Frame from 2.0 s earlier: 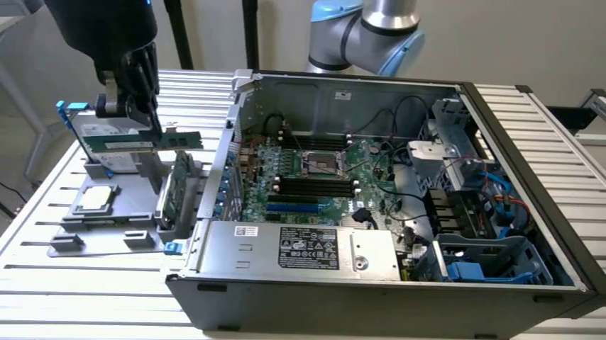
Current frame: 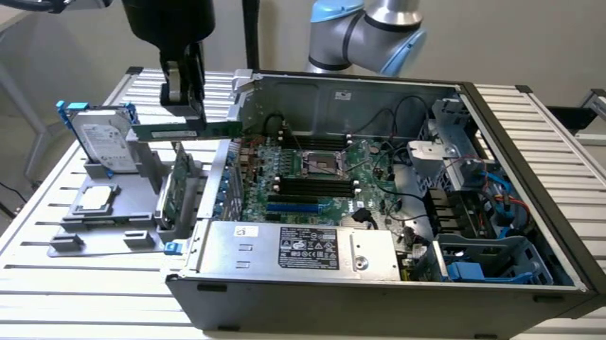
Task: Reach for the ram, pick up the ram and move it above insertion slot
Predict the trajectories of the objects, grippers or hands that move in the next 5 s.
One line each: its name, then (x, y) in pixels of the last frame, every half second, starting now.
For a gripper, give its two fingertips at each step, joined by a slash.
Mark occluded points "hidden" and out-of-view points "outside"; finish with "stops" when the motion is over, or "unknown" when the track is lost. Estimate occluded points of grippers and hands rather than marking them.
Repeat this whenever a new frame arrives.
green RAM stick: (187, 130) (198, 129) (211, 127) (223, 124) (235, 122) (249, 120) (262, 118) (276, 116) (287, 115) (296, 113) (302, 112)
gripper: (213, 126)/(213, 128) (224, 124)/(224, 125) (236, 122)/(236, 123) (248, 120)/(248, 121) (260, 118)/(260, 119) (273, 117)/(273, 118) (287, 115)/(287, 116) (300, 113)/(300, 114) (311, 111)/(312, 112) (320, 109)/(321, 110) (325, 109)/(325, 110)

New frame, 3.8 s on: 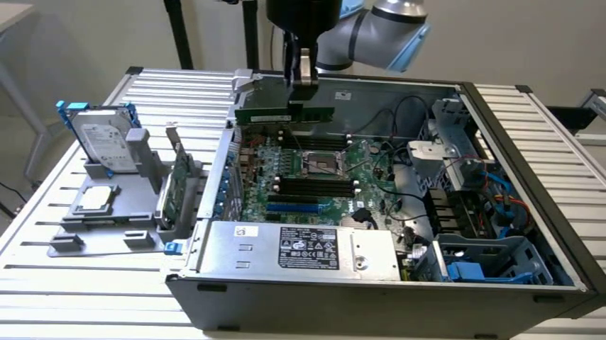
green RAM stick: (284, 115) (293, 114) (301, 112) (303, 112) (305, 112) (307, 112) (308, 109) (308, 106) (309, 103) (314, 100) (320, 99)
gripper: (307, 112)/(307, 113) (317, 110)/(317, 111) (323, 109)/(324, 110) (326, 109)/(326, 110) (327, 109)/(328, 110) (329, 109)/(329, 110) (329, 109)/(329, 110) (328, 107)/(329, 108) (328, 101)/(328, 102) (331, 97)/(331, 98) (338, 96)/(338, 97)

